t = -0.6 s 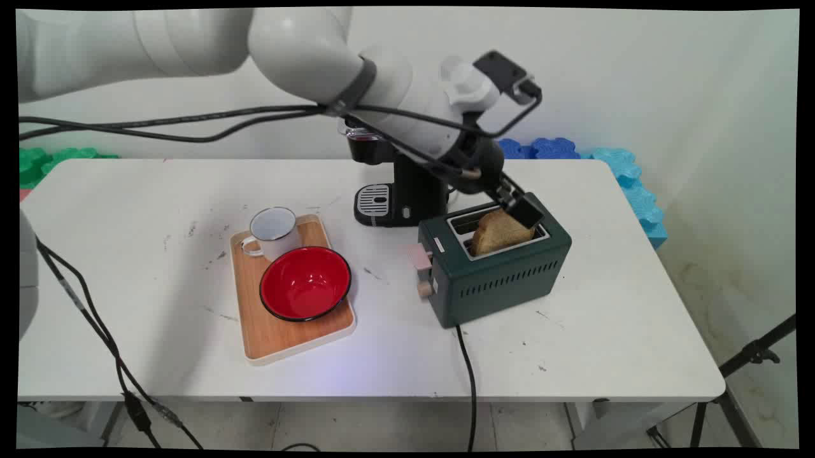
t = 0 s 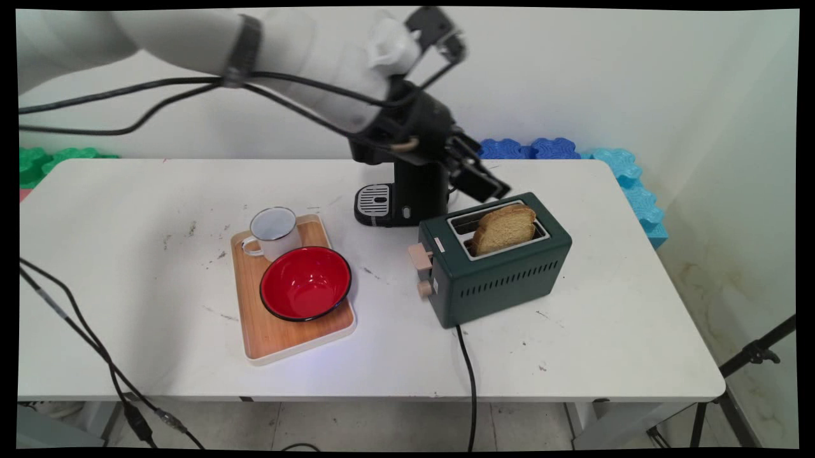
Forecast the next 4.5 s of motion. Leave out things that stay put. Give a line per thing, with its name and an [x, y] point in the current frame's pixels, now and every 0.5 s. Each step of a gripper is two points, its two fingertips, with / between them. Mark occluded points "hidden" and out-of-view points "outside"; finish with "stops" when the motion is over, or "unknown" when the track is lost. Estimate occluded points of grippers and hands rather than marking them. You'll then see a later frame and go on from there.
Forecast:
pink toaster lever: [419, 257] [419, 257] [419, 257] [419, 257] [420, 258] [421, 259] [422, 264] [422, 268] stops
black robot gripper: [488, 198]/[507, 191] [446, 219]/[475, 207] [405, 240]/[443, 223] [367, 260]/[414, 238] [372, 271]/[418, 247] [375, 278]/[419, 254] [382, 281]/[423, 257] [385, 283]/[424, 260] stops

